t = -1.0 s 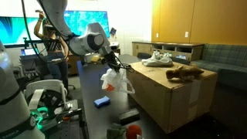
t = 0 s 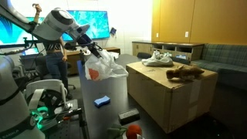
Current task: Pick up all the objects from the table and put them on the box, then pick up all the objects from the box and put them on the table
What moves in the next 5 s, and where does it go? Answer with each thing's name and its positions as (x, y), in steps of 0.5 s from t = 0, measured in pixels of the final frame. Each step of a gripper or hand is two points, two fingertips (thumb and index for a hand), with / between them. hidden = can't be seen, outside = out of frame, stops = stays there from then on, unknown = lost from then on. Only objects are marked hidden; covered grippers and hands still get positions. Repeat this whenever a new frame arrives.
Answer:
white plastic bag with red logo: (104, 67) (104, 64) (104, 62) (104, 63) (110, 62) (125, 52) (139, 42) (140, 48) (141, 54) (145, 47) (145, 49)
hand on the left: (38, 6)/(41, 8) outside outside (71, 15)/(74, 16) (80, 19)/(83, 20) (79, 21)/(82, 22) (78, 22)/(81, 24) (77, 29)/(80, 30) (74, 24)/(76, 25) (71, 24)/(74, 25) (72, 29)/(75, 30)
hand on the right: (66, 59)/(65, 62) (68, 59)/(67, 61) (71, 59)/(70, 62) stops
gripper: (103, 60)/(103, 60) (102, 57)/(102, 57) (101, 55)/(101, 55) (100, 56)/(100, 56) (113, 54)/(113, 54) (131, 45)/(131, 45) (142, 33)/(142, 33) (144, 41)/(144, 41) (149, 49)/(148, 49) (159, 41)/(159, 41) (153, 44)/(153, 44)

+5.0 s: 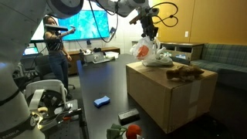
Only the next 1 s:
white plastic bag with red logo: (145, 49) (145, 57) (147, 58)
gripper: (153, 44)/(153, 44) (155, 54)/(155, 54) (160, 48)/(154, 51)

